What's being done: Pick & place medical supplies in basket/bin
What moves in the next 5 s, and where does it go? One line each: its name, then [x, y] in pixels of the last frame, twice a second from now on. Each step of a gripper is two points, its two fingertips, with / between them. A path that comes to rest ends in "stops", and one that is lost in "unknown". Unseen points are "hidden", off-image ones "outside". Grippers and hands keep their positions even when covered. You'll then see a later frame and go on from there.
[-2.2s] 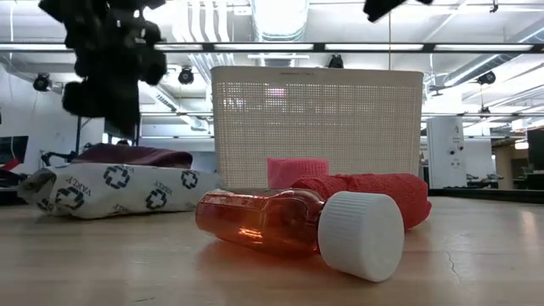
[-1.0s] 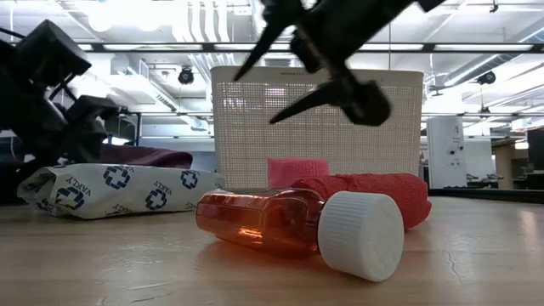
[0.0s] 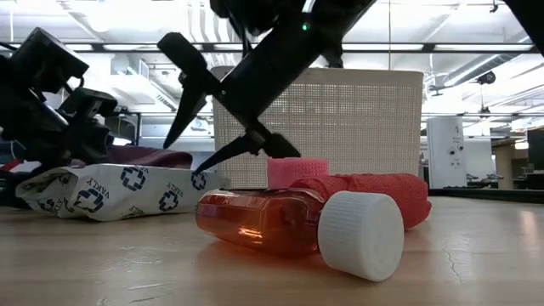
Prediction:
white printed pouch: [122, 192] [128, 177] [134, 162] [134, 161] [133, 160] [133, 160] [126, 160] [120, 160] [137, 112] [189, 9] hidden
robot's left gripper: [98, 207]/[112, 188] [123, 183]/[135, 161] [148, 115]/[156, 88] [152, 141]/[163, 115] [131, 120]/[141, 93] [116, 153]/[135, 113] [139, 128]/[153, 97] [104, 156]/[125, 133] [102, 149]/[108, 142] outside [241, 63]/[252, 55]
robot's right gripper: [169, 145]/[193, 168] [169, 180]/[194, 201] [188, 204]/[216, 221] [201, 196]/[229, 210] [199, 185]/[226, 200] [196, 180]/[221, 195] [195, 153]/[214, 167] [198, 129]/[216, 143] [264, 90]/[280, 100] [381, 51]/[393, 59] [387, 60]/[401, 69]

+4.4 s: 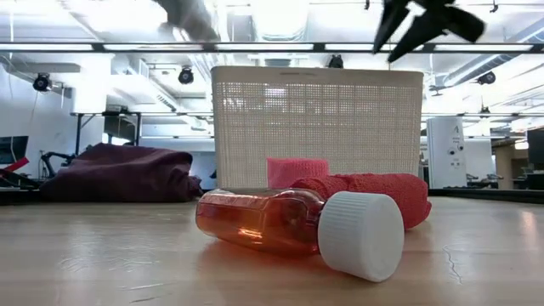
robot's left gripper: outside [248, 44]/[256, 37] [231, 22]/[243, 3] outside [167, 4]/outside outside outside [165, 3]/outside [163, 2]/outside [187, 20]/outside [224, 103]/[225, 72]
robot's right gripper: [372, 56]/[384, 62] [387, 61]/[400, 69] [403, 57]/[406, 71] [473, 168]/[435, 167] [441, 155]/[401, 155] [382, 209]/[347, 198] [395, 205]/[377, 203] [295, 53]/[295, 54] [317, 45]/[326, 49] [329, 6]/[337, 20] [404, 12]/[415, 24]

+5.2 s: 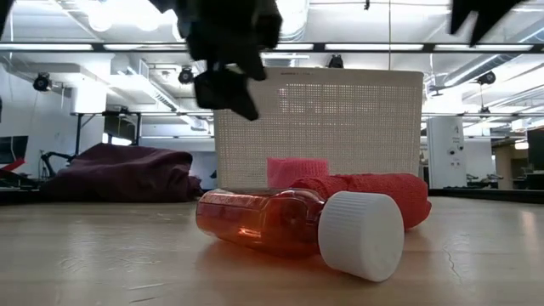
pink bandage roll: [298, 181] [298, 181] [297, 180] [290, 108] [282, 36] [273, 60] hidden hidden hidden hidden hidden
red bandage roll: [362, 201] [362, 201] [362, 201] [362, 201] [362, 201] [362, 201] [362, 201] [362, 201] [362, 201] [362, 201] [336, 127]
robot's left gripper: [249, 116]/[255, 80] [286, 159]/[298, 136] [282, 183]/[294, 171] [276, 192]/[281, 188] [296, 28]/[297, 27] [266, 49]/[271, 47] [254, 29]/[266, 13] [171, 30]/[183, 6] [140, 33]/[149, 1] stops
robot's right gripper: [450, 33]/[466, 45] [486, 60]/[511, 71] [489, 75]/[512, 81] [489, 77]/[511, 83] [475, 70]/[497, 78] [456, 59]/[481, 70] [450, 16]/[436, 48] [542, 77]/[430, 98] [427, 132]/[353, 140] [432, 221]/[359, 209] [387, 199]/[364, 201]

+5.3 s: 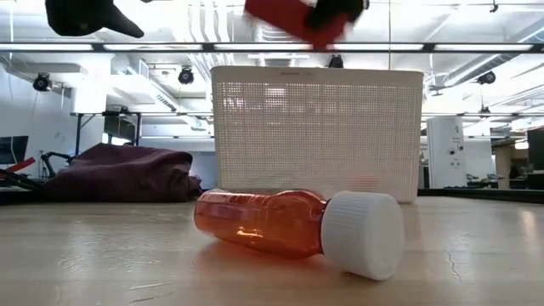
amber bottle with white cap: [300, 229] [300, 229] [300, 229] [300, 229] [300, 229] [300, 229] [300, 229] [299, 179] [298, 104] hidden hidden
robot's left gripper: [142, 33]/[150, 3] [145, 31]/[153, 0] [157, 19]/outside [177, 50]/[120, 14] [263, 89]/[205, 64] [316, 151]/[256, 142] [285, 206]/[215, 213] [264, 232]/[221, 241] [289, 26]/[277, 17] [253, 38]/[259, 35] [256, 67]/[272, 58]
robot's right gripper: [311, 39]/[310, 43] [321, 51]/[329, 56] [324, 30]/[337, 40] outside/[430, 4] outside outside outside outside outside outside outside

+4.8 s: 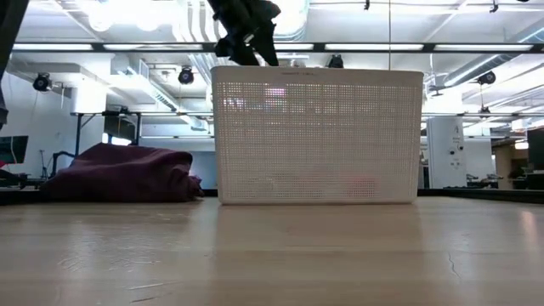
robot's left gripper: [262, 74]/[274, 67] [236, 10]/outside outside outside outside outside [138, 34]/outside [141, 76]/[115, 39] [142, 105]/[119, 72] [141, 126]/[120, 97] [139, 140]/[119, 114]
robot's right gripper: outside outside outside/[405, 4] outside outside outside outside/[439, 20] [467, 0]/[432, 35] [463, 18]/[429, 46] [463, 18]/[429, 47] [450, 20]/[424, 47]

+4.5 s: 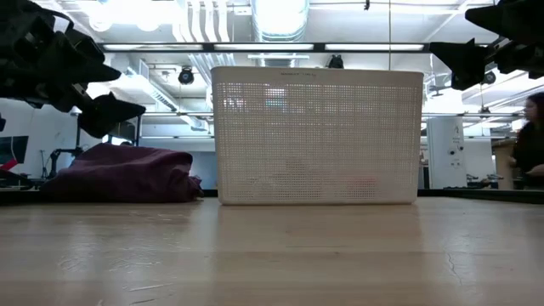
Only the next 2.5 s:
robot's left gripper: [141, 126]/[120, 97] [139, 140]/[119, 114] stops
robot's right gripper: [463, 18]/[429, 47] [450, 20]/[424, 47] stops

